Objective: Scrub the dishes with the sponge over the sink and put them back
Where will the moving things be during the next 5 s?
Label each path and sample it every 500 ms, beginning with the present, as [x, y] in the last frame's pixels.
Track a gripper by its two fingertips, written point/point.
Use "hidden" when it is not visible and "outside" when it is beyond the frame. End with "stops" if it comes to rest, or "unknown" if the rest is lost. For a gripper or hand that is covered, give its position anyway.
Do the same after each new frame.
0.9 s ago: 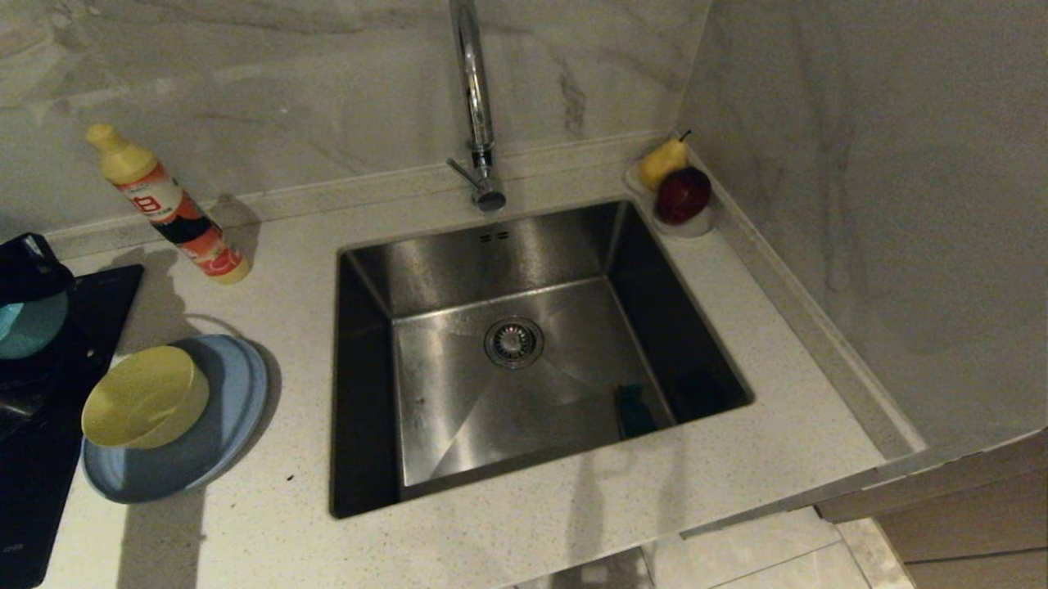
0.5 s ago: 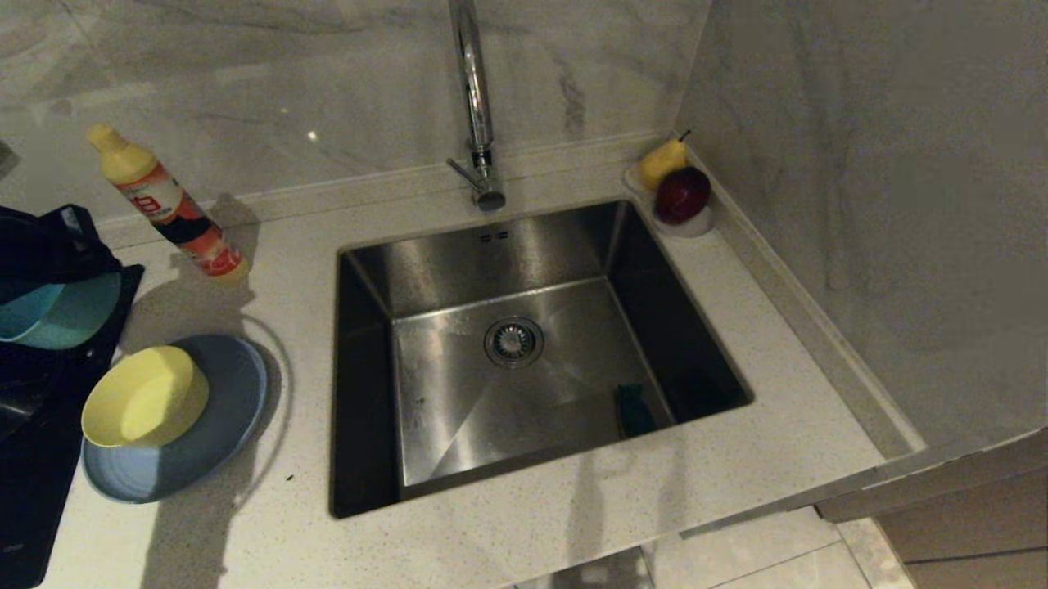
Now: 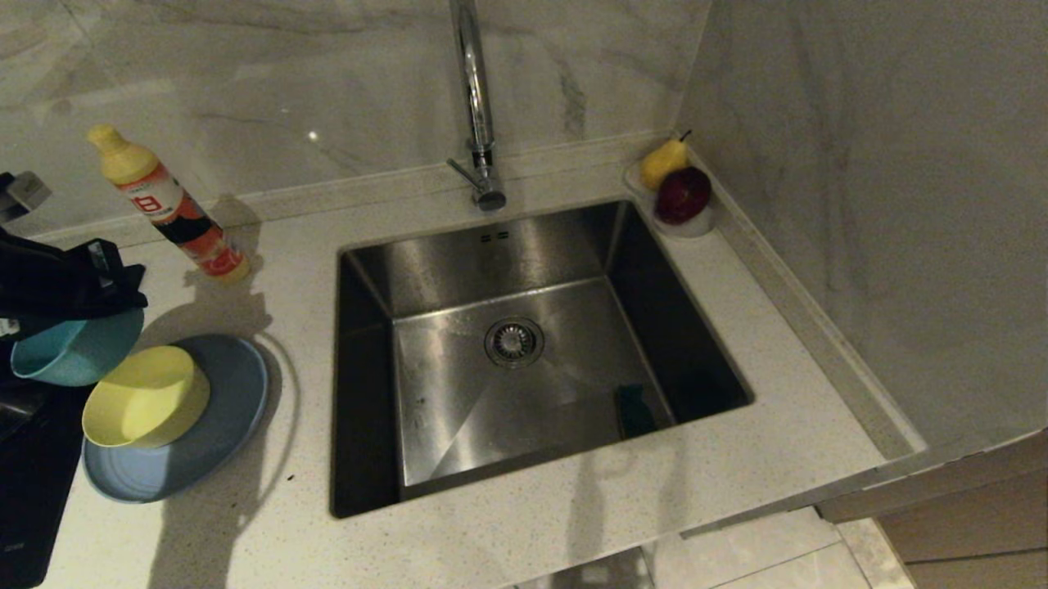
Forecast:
teal bowl: [77, 342] [98, 367] [106, 382] [108, 386] [112, 387] [128, 390] stops
robot's left gripper: [136, 304]/[139, 303] [154, 332]/[157, 331] [161, 344]/[164, 343] [164, 352]/[167, 350] [169, 354]/[172, 353] [150, 352]/[194, 338] [125, 314]/[191, 291] [137, 246]/[138, 245] [99, 269]/[100, 269] [45, 482]/[47, 482] outside

